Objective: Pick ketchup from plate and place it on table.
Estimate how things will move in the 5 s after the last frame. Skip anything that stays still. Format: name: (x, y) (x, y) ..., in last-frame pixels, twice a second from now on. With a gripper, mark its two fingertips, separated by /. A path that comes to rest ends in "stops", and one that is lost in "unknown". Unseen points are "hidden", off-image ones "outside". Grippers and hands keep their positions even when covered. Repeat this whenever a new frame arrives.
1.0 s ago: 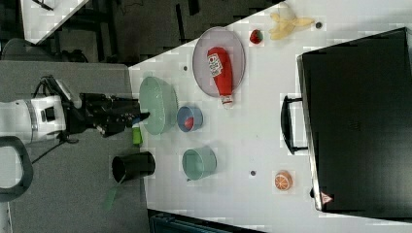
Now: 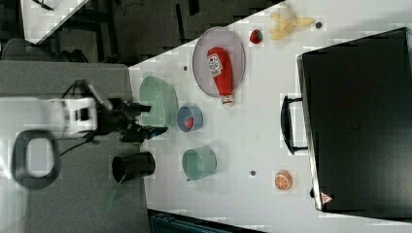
red ketchup bottle: (220, 74) (220, 74) (220, 74) (220, 74) (221, 73) (213, 74) (205, 74) (178, 86) (169, 101) (205, 118) (241, 135)
black robot gripper: (151, 108)/(167, 129) (179, 98)/(192, 113) (208, 89)/(217, 96) (226, 81)/(232, 84) (229, 76)/(235, 79) (222, 75)/(229, 78) (214, 75)/(220, 77) (188, 88)/(191, 92) (187, 110)/(173, 115) (216, 125)/(203, 130) (245, 141)/(234, 146)

